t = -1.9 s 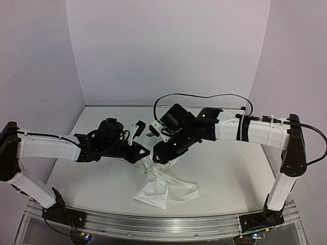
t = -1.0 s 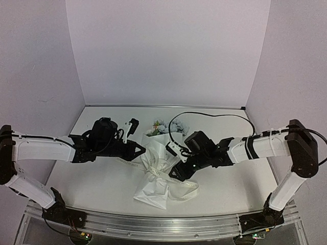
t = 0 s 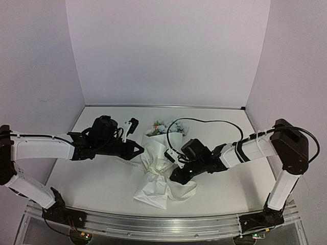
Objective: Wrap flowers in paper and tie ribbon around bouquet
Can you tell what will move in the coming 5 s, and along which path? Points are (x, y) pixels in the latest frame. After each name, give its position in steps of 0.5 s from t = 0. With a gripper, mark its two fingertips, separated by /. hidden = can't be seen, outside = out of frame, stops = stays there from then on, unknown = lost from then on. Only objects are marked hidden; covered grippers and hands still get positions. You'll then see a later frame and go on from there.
cream printed ribbon: (162, 178) (161, 177) (159, 177) (158, 176) (158, 178) (157, 179) stops
left gripper: (145, 150)/(144, 151) (146, 153)/(145, 155) (148, 156)/(146, 159) (150, 159)/(147, 163) (154, 161)/(152, 165) (158, 164)/(156, 168) (156, 158)/(155, 161) stops
right gripper: (170, 179)/(172, 180) (166, 175)/(168, 177) (163, 172)/(165, 174) (160, 169)/(162, 171) (158, 169)/(160, 171) (157, 168)/(159, 171) (156, 168)/(158, 171) (156, 168)/(158, 170) (155, 168)/(157, 170) (154, 167)/(156, 169) (154, 164)/(156, 167)

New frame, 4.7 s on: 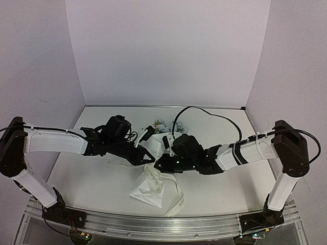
left gripper: (155, 160)/(154, 162) (157, 162)/(155, 163) (158, 163)/(157, 165) (157, 159)/(156, 161) (147, 146)/(146, 148) (147, 149)/(145, 152) (152, 157)/(150, 162) (153, 159)/(150, 163) (152, 155)/(148, 161) (153, 154)/(150, 158) (154, 153)/(153, 155)
right gripper: (154, 166)/(155, 168) (154, 163)/(156, 166) (155, 160)/(156, 163) (154, 159)/(155, 162) (153, 159)/(155, 162) (154, 157)/(154, 162) (156, 156)/(155, 162) (156, 156)/(155, 163) (156, 156)/(154, 163) (155, 161)/(155, 166) (155, 167)/(157, 170)

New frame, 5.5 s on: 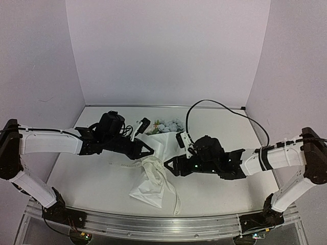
left gripper: (154, 151)/(153, 154) (159, 152)/(158, 154) (159, 150)/(158, 153) (159, 149)/(158, 151) (159, 148)/(158, 150) (159, 147)/(158, 149) (157, 149)/(156, 151) (157, 151)/(156, 153) (156, 150)/(155, 152) (154, 148)/(153, 150) (151, 148)/(150, 150)
right gripper: (163, 163)/(165, 165) (157, 154)/(158, 156) (154, 153)/(155, 156) (152, 154)/(153, 156) (156, 157)/(157, 159) (159, 164)/(160, 167) (157, 182)/(159, 185) (158, 182)/(159, 185) (156, 181)/(157, 184) (158, 180)/(160, 184) (164, 176)/(166, 180)

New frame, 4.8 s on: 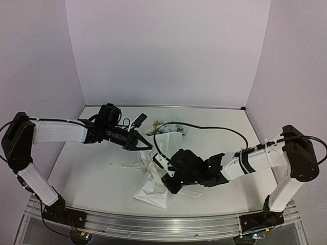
left gripper: (153, 146)/(152, 149) (149, 150)/(148, 152) (149, 151)/(148, 154) (149, 153)/(148, 156) (149, 156)/(148, 158) (145, 157)/(145, 159) (135, 159)/(135, 161) (126, 157)/(125, 159) (117, 158)/(117, 159) (111, 158)/(111, 159) (109, 162)/(108, 164)
right gripper: (161, 179)/(163, 182) (167, 173)/(169, 177) (166, 174)/(168, 177) (167, 175)/(169, 178) (171, 175)/(173, 178) (173, 171)/(175, 174) (182, 175)/(183, 178) (192, 180)/(194, 182) (196, 179)/(197, 181) (198, 178)/(200, 180) (199, 182)/(200, 184)

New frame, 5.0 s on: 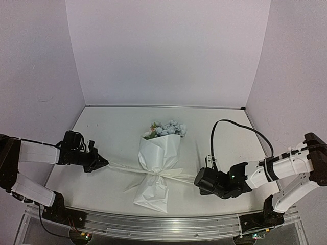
cream printed ribbon: (152, 175) (152, 175) (156, 178) (157, 178) (157, 178) (157, 178) (158, 178) (160, 178) (161, 179) (163, 180) (165, 181)
left gripper: (109, 162)/(108, 164) (108, 162)/(107, 163) (114, 155)/(106, 162) (118, 156)/(108, 161) (126, 170)/(119, 173) (134, 183)/(130, 185) (138, 188)/(136, 190) (140, 188)/(138, 190) (140, 188)/(139, 191) (135, 186)/(134, 188) (132, 184)/(130, 186)
right gripper: (199, 183)/(200, 185) (197, 186)/(198, 188) (194, 188)/(197, 199) (182, 188)/(193, 194) (174, 179)/(187, 184) (169, 172)/(181, 176) (170, 173)/(180, 177) (172, 175)/(179, 178) (175, 176)/(180, 178) (180, 176)/(184, 178) (184, 176)/(187, 178)

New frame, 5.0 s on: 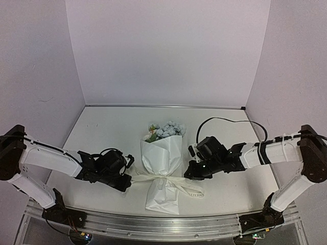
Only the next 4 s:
left gripper: (131, 184)/(129, 186) (149, 178)/(144, 181) (167, 171)/(159, 176) (178, 173)/(169, 179) (177, 183)/(169, 189) (175, 183)/(166, 189) (173, 183)/(165, 189) (171, 154)/(159, 163) (121, 122)/(113, 130)
right gripper: (184, 176)/(186, 178) (187, 175)/(189, 177) (190, 174)/(192, 176) (192, 173)/(194, 175) (194, 172)/(196, 174) (199, 172)/(201, 174) (202, 171)/(204, 174) (199, 162)/(208, 167) (220, 158)/(226, 167)

